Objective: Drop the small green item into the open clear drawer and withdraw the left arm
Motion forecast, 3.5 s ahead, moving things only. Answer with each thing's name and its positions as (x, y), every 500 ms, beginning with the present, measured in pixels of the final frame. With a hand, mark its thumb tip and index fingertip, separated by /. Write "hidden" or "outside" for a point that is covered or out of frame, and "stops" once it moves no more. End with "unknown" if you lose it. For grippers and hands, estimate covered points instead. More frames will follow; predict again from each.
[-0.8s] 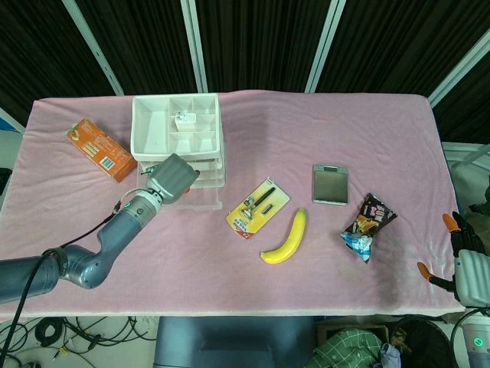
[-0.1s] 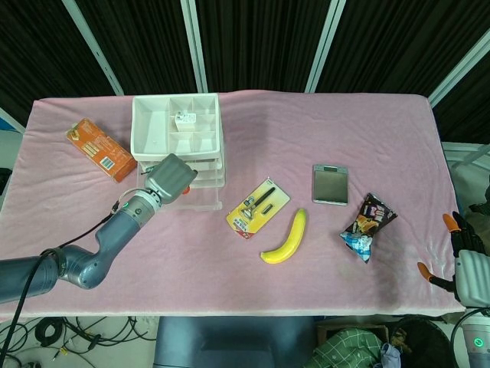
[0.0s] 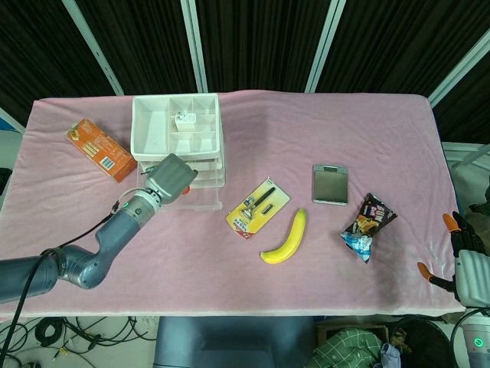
small red ball: (185, 189) (185, 189) (186, 184) (187, 178) (165, 193) (131, 249) (137, 258) (139, 257)
left robot hand: (191, 182)/(182, 185) (191, 185)/(182, 186) (192, 179)/(183, 181) (192, 172)/(182, 175) (168, 186)/(159, 190) (136, 242)/(125, 247) (142, 251)/(132, 255) (146, 248)/(135, 254)

